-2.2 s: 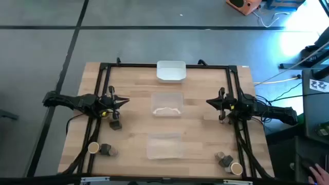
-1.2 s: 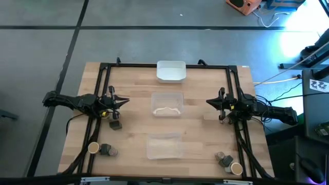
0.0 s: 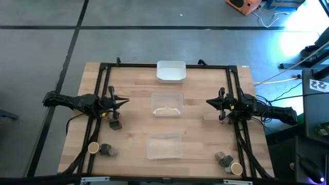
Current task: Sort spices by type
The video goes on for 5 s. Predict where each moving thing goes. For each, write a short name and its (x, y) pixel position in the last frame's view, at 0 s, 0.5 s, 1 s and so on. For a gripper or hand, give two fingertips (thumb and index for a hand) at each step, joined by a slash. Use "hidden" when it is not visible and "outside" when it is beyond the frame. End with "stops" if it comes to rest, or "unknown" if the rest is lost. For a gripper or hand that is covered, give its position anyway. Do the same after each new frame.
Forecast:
robot's left gripper: (129, 100)/(130, 100) (126, 94)/(126, 95) (128, 90)/(128, 90) (138, 89)/(138, 89) (134, 90)/(135, 94) (127, 95)/(132, 104) (120, 101)/(126, 108) (116, 107)/(122, 114) (113, 110)/(118, 117) (116, 112)/(118, 116) (132, 102)/(134, 107)
robot's right gripper: (206, 101)/(206, 101) (207, 98)/(207, 97) (207, 96)/(207, 96) stops

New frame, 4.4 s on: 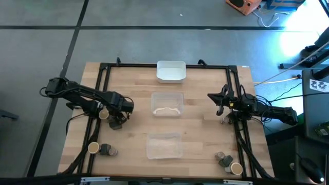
robot's left gripper: (114, 112)/(117, 116) (128, 106)/(131, 111) (148, 97)/(149, 103) (158, 98)/(159, 103) (157, 99)/(158, 104) (156, 98)/(157, 105) (150, 99)/(152, 106) (133, 105)/(135, 113) (118, 115)/(119, 123) (114, 117)/(116, 125) (114, 118)/(115, 126)

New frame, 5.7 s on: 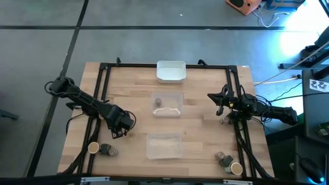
robot's left gripper: (116, 123)/(117, 127) (122, 119)/(123, 123) (138, 98)/(140, 102) (150, 80)/(152, 84) (157, 65)/(159, 68) (157, 60)/(160, 62) (161, 63)/(164, 66) (162, 67)/(164, 70) (161, 67)/(163, 71) (160, 64)/(164, 69) (161, 70)/(164, 76)

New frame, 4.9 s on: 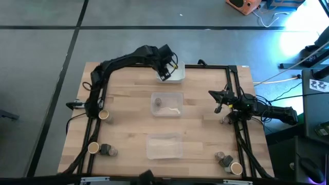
robot's left gripper: (161, 67)/(165, 73) (155, 86)/(158, 92) (138, 108)/(141, 115) (130, 118)/(134, 125) (133, 120)/(137, 126) (135, 121)/(138, 127) (141, 119)/(144, 125) stops
robot's right gripper: (209, 92)/(209, 91) (209, 92)/(209, 92) (208, 94)/(208, 94) (210, 95)/(210, 95) (210, 98)/(210, 98) (211, 113)/(211, 112) (226, 119)/(226, 118) (227, 123)/(227, 118) (226, 124)/(224, 115) (227, 122)/(225, 114) (227, 120)/(226, 115)

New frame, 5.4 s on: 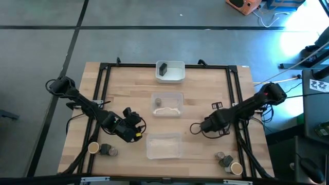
robot's right gripper: (220, 119)/(219, 116) (218, 122)/(218, 119) (218, 128)/(216, 119) (215, 126)/(214, 120) (206, 120)/(205, 114) (187, 112)/(187, 106) (175, 103)/(175, 97) (174, 101)/(175, 96) (173, 104)/(174, 97) (176, 104)/(176, 97) (181, 119)/(181, 111)

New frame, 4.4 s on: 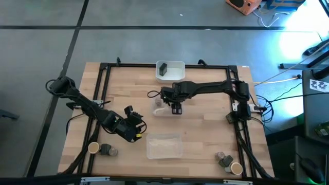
hand on the left: outside outside outside outside outside outside outside outside outside (273, 55)/(272, 59) (247, 50)/(247, 54)
robot's left gripper: (144, 117)/(146, 124) (144, 118)/(146, 124) (150, 123)/(150, 133) (137, 139)/(133, 150) (121, 148)/(118, 159) (117, 146)/(114, 157) (115, 146)/(113, 156) (114, 148)/(113, 154) (120, 146)/(119, 152) (135, 134)/(134, 140) (152, 116)/(152, 122)
robot's right gripper: (175, 104)/(175, 97) (180, 116)/(179, 108) (187, 129)/(188, 121) (187, 136)/(190, 128) (183, 139)/(186, 132) (181, 140)/(185, 133) (181, 140)/(185, 133) (181, 139)/(184, 132) (181, 140)/(185, 133) (182, 139)/(185, 132) (188, 137)/(190, 129)

